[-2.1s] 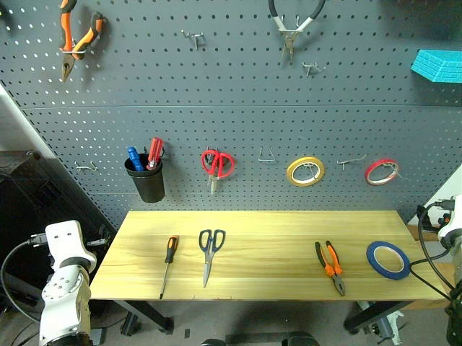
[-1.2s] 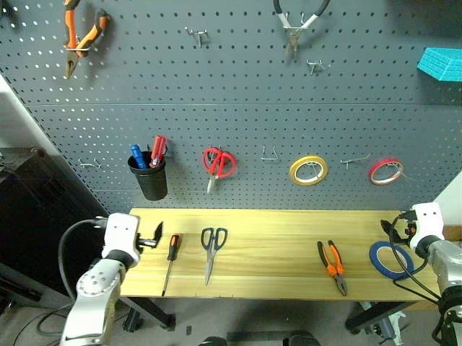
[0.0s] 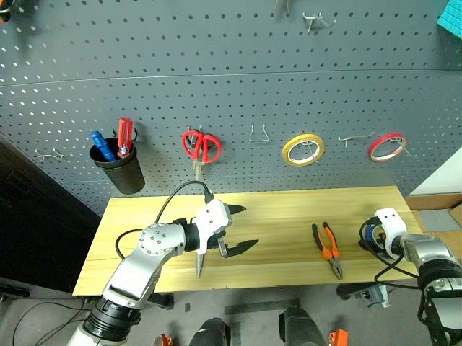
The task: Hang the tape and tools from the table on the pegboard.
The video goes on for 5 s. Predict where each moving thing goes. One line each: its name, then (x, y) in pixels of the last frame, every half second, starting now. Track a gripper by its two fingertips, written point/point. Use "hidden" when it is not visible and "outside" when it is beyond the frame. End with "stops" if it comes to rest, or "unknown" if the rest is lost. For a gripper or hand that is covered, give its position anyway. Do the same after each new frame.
blue tape roll: (386, 239) (385, 238) (379, 178) (361, 117) (353, 129) (340, 142) (339, 141) (340, 142) (339, 141) (336, 141) (332, 141)
orange and black pliers: (328, 249) (328, 249) (326, 248) (325, 248) (325, 246) (324, 246) (324, 245) (324, 245) (323, 244) (316, 235) (299, 213)
left gripper: (247, 208)/(259, 240) (256, 218)/(266, 253) (267, 207)/(277, 243) (262, 195)/(275, 229) (265, 189)/(278, 223) (258, 193)/(271, 227) (235, 214)/(246, 247) (233, 225)/(240, 259) (232, 227)/(240, 261) (223, 221)/(235, 253) (200, 205)/(220, 230)
right gripper: (360, 242)/(382, 234) (367, 241)/(378, 236) (355, 194)/(367, 188) (331, 135)/(344, 128) (330, 146)/(346, 140) (322, 174)/(352, 165) (307, 219)/(334, 214) (310, 238)/(335, 234) (314, 250)/(333, 246) (312, 243)/(323, 240) (296, 221)/(307, 218)

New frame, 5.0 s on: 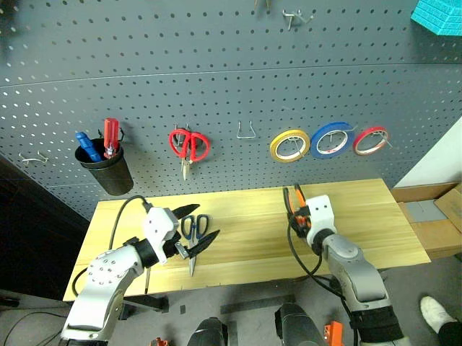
blue tape roll: (332, 141) (332, 141) (338, 141) (338, 141) (339, 141) (341, 142) (342, 142) (339, 141) (337, 141) stops
orange and black pliers: (299, 213) (240, 123) (222, 88) (247, 117) (251, 117) (255, 118) (255, 118) (252, 117) stops
blue-handled scissors: (193, 241) (194, 239) (196, 239) (196, 239) (197, 237) (199, 236) (199, 236) (195, 236) (193, 233) (192, 198) (192, 164)
left gripper: (200, 205)/(220, 230) (175, 194)/(201, 212) (175, 176)/(203, 194) (178, 173)/(205, 191) (174, 204)/(203, 215) (167, 243)/(199, 245) (178, 241)/(204, 242) (184, 242)/(200, 243) (188, 241)/(194, 242) (188, 208)/(195, 210) (188, 176)/(195, 178)
right gripper: (296, 221)/(307, 218) (232, 131)/(252, 118) (214, 102)/(233, 86) (241, 129)/(258, 115) (237, 176)/(257, 155) (239, 236)/(252, 208) (240, 236)/(253, 208) (241, 237)/(254, 209) (242, 233)/(256, 204) (236, 215)/(253, 185) (231, 197)/(250, 166)

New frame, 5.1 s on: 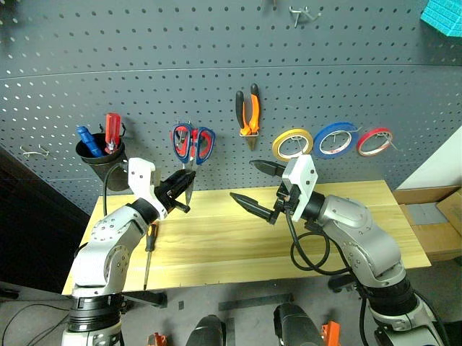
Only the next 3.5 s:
black and orange screwdriver: (149, 253) (151, 252) (152, 250) (148, 250) (143, 248) (131, 189) (83, 97) (103, 127)
left gripper: (188, 169)/(196, 172) (163, 195)/(179, 198) (135, 226)/(159, 229) (134, 229)/(153, 231) (140, 230)/(151, 231) (126, 170)/(137, 169) (68, 81)/(85, 79) (90, 108)/(104, 107)
right gripper: (230, 193)/(249, 162) (224, 207)/(244, 179) (217, 225)/(236, 201) (215, 227)/(234, 202) (216, 220)/(234, 194) (210, 224)/(223, 190) (208, 216)/(219, 180) (211, 212)/(223, 177)

